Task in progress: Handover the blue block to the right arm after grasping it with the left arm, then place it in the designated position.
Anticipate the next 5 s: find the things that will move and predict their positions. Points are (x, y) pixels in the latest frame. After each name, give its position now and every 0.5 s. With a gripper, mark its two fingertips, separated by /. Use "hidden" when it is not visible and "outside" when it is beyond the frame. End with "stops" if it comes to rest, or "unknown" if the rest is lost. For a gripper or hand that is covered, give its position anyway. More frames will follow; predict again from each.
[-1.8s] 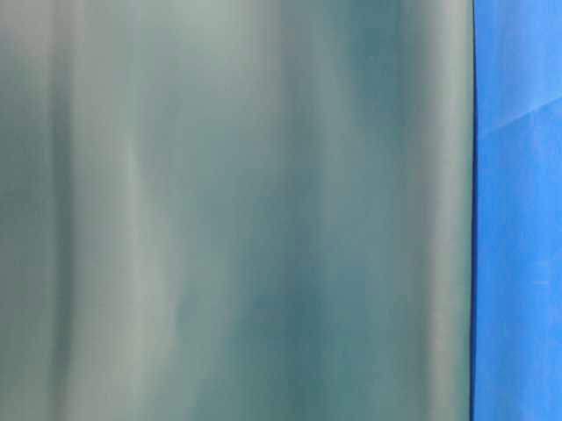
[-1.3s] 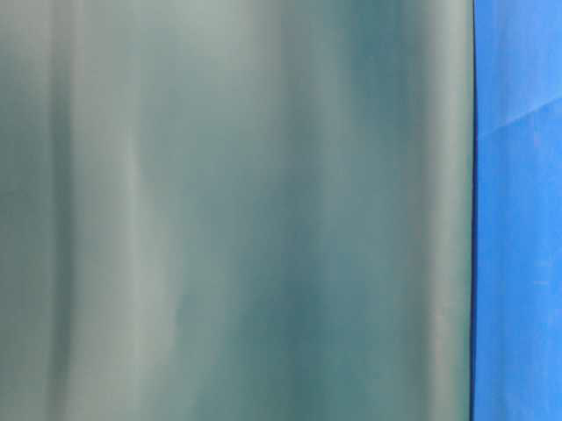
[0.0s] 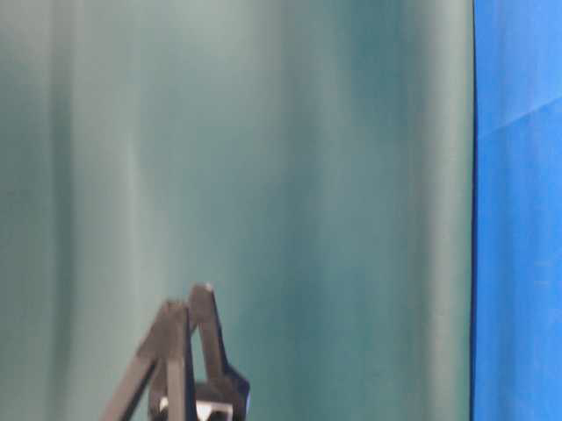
left gripper: (178, 303)/(205, 286) (235, 294)/(250, 278) (292, 285)/(295, 270) (349, 275)/(340, 262) (359, 276)/(353, 261) (359, 276)/(353, 261) (358, 276)/(352, 261) (357, 276)/(352, 260) (408, 263)/(401, 251) (560, 276)/(559, 273) outside

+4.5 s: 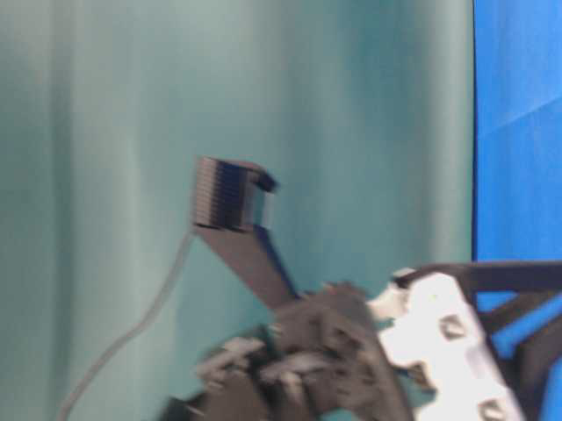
blue block: hidden hidden hidden hidden hidden (461, 277) (305, 271) (231, 273) (230, 270) (225, 266) (194, 266)
left gripper: (560, 276)/(560, 274) outside outside outside outside (512, 273)/(501, 261) (341, 267)/(333, 255) (263, 270)/(255, 255) (261, 267)/(253, 253) (256, 262)/(247, 248) (217, 252)/(209, 242)

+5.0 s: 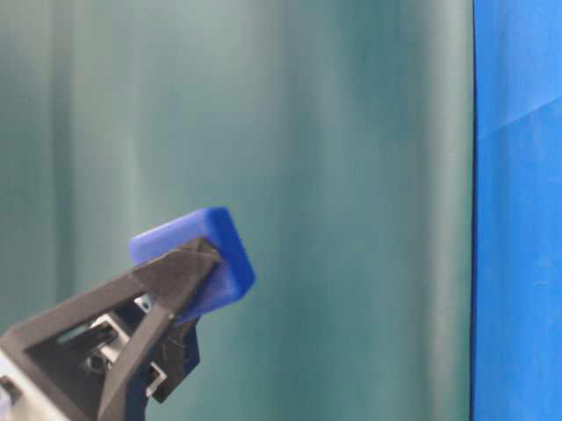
blue block: (192, 266) (182, 267) (180, 278) (179, 280) (176, 278) stops
left gripper: (215, 252)/(206, 242) (193, 247)/(213, 241) (187, 256)/(213, 249) (185, 258)/(213, 251) (181, 256)/(210, 249) stops

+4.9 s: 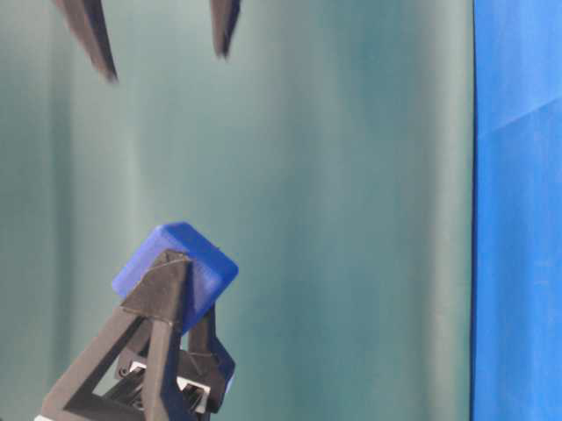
blue block: (175, 278) (173, 278) (166, 277) (164, 275) (165, 275) (167, 273) (165, 216) (161, 124) (157, 54) (140, 42) (126, 34)
left gripper: (180, 256)/(210, 249) (179, 256)/(208, 249) (174, 257)/(203, 247) (173, 254)/(201, 246) (174, 253)/(202, 246) (157, 252)/(195, 239) (146, 271)/(190, 252) (146, 303)/(188, 279) (146, 328)/(187, 300) stops
right gripper: (113, 81)/(221, 57) (101, 226)/(215, 202) (109, 314)/(230, 289) (117, 317)/(229, 291) (122, 317)/(230, 292) (125, 316)/(233, 289) (126, 262)/(230, 231) (127, 175)/(225, 140) (129, 108)/(221, 70) (118, 89)/(180, 45) (108, 57)/(130, 32)

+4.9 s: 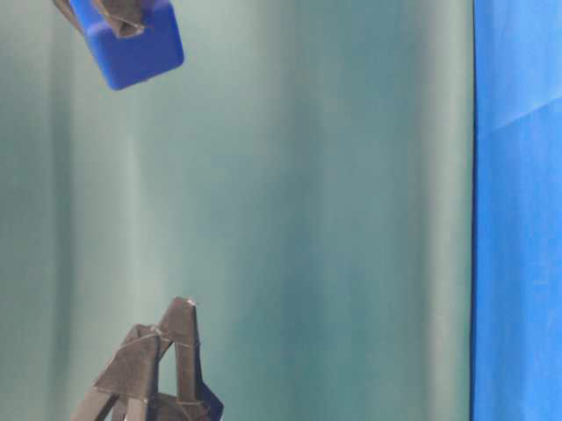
blue block: (126, 34) (126, 34) (126, 33) (126, 33) (139, 29) (175, 16) (205, 7) (230, 0) (253, 9) (370, 83) (502, 184)
right gripper: (108, 57)/(131, 32) (108, 56)/(128, 32) (108, 55)/(127, 32) (108, 55)/(127, 32) (121, 51)/(142, 27) (155, 41)/(183, 14) (186, 32)/(216, 6) (212, 25)/(243, 0) (236, 42)/(270, 8) (357, 118)/(404, 88) (497, 211)/(518, 193)

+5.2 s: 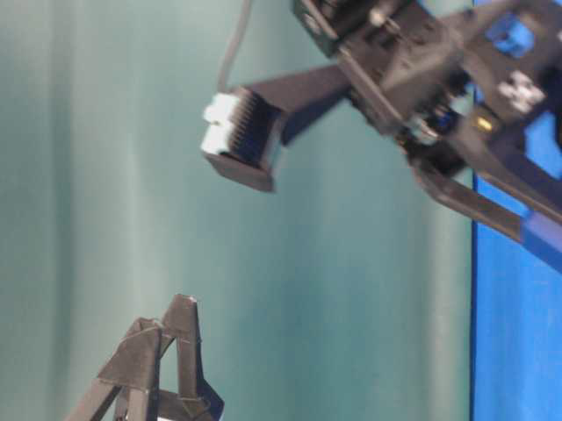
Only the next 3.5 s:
right gripper: (560, 254)/(560, 244) (560, 289)/(560, 283) (560, 305)/(560, 301) (560, 315)/(560, 313) (551, 302)/(559, 312) (455, 234)/(496, 224) (283, 133)/(282, 101) (225, 92)/(211, 51)

